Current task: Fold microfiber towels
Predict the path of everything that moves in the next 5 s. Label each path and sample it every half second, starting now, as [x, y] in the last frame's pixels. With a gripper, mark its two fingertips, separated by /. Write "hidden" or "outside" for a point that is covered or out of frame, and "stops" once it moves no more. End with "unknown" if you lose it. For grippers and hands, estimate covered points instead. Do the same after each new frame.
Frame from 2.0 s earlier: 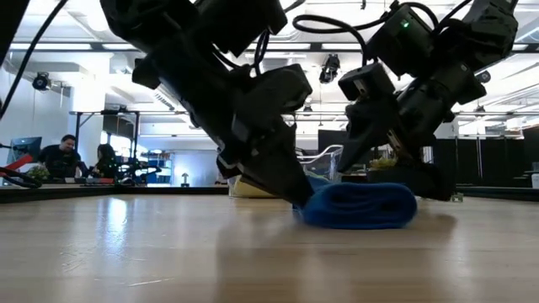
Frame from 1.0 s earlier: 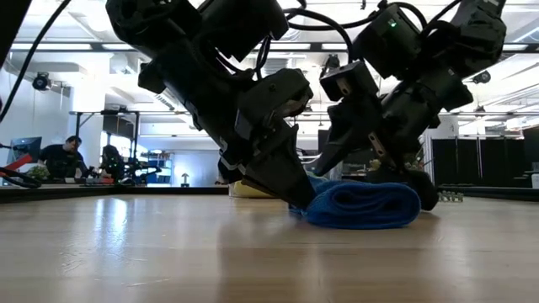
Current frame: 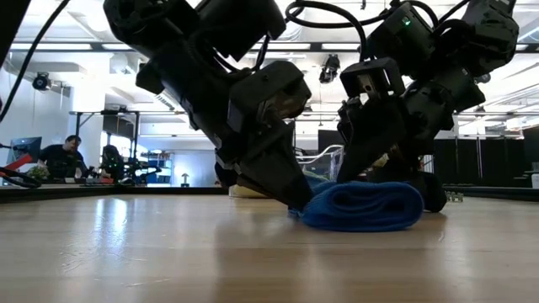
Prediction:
blue microfiber towel: [358, 205] [353, 197] [348, 189] [337, 162] [308, 124] [284, 130] [286, 146] [287, 150] [283, 151] [284, 156] [295, 159]
clear plastic bin: [285, 173] [285, 173] [285, 173] [285, 173] [285, 173] [285, 173] [285, 173] [285, 173] [285, 172] [290, 172] [296, 173]
yellow microfiber towel: [258, 185] [258, 185] [258, 185] [258, 185] [258, 185] [258, 185] [258, 185] [258, 185] [258, 185] [261, 184] [269, 186]
teal microfiber towel: hidden hidden hidden [269, 171] [269, 171] [269, 171] [269, 171] [269, 171] [270, 171] [273, 171] [281, 172]
green microfiber towel: [307, 183] [307, 183] [307, 183] [307, 183] [307, 183] [307, 183] [307, 183] [307, 184] [308, 184] [311, 184] [319, 185]
robot's left gripper: [299, 231]/[299, 231] [296, 234]/[296, 234] [291, 140]/[291, 140] [243, 128]/[243, 128] [167, 211]/[167, 211] [158, 215]/[158, 215] [157, 215]/[157, 215] [159, 214]/[159, 214] [162, 213]/[162, 213] stops
robot's right gripper: [342, 186]/[358, 212] [350, 198]/[351, 200] [350, 199]/[350, 199] [329, 128]/[329, 129] [311, 99]/[311, 99] [286, 125]/[286, 125] [288, 132]/[289, 132] [298, 144]/[298, 145] [274, 126]/[274, 127] [292, 157]/[292, 157] [302, 156]/[303, 156]

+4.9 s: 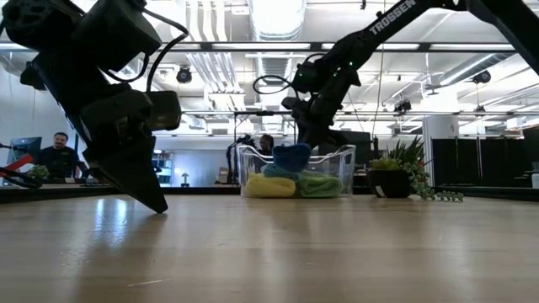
blue microfiber towel: [291, 157] [311, 164] [319, 171] [322, 173] stops
robot's left gripper: [163, 212]/[163, 212] [164, 211]/[164, 211] [166, 209]/[166, 209] [166, 209]/[166, 209] [165, 210]/[165, 210] [165, 209]/[165, 209] [171, 207]/[171, 207] [169, 208]/[169, 208] [186, 181]/[186, 181] [254, 36]/[254, 36] outside
robot's right gripper: [297, 156]/[298, 156] [313, 158]/[313, 158] [321, 165]/[321, 165] [321, 160]/[330, 161] [311, 128]/[320, 130] [322, 158]/[322, 158] [317, 160]/[317, 160] [321, 163]/[321, 163] [309, 70]/[309, 70] outside outside

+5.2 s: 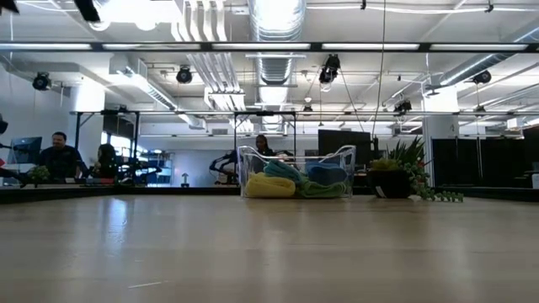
robot's left gripper: outside [138, 29]/[138, 29] [148, 60]/[148, 60] [149, 75]/[149, 75] [118, 83]/[118, 83] [118, 95]/[118, 95] [118, 101]/[118, 101] stops
robot's right gripper: outside outside outside [434, 4]/[434, 4] [444, 7]/[444, 7] stops

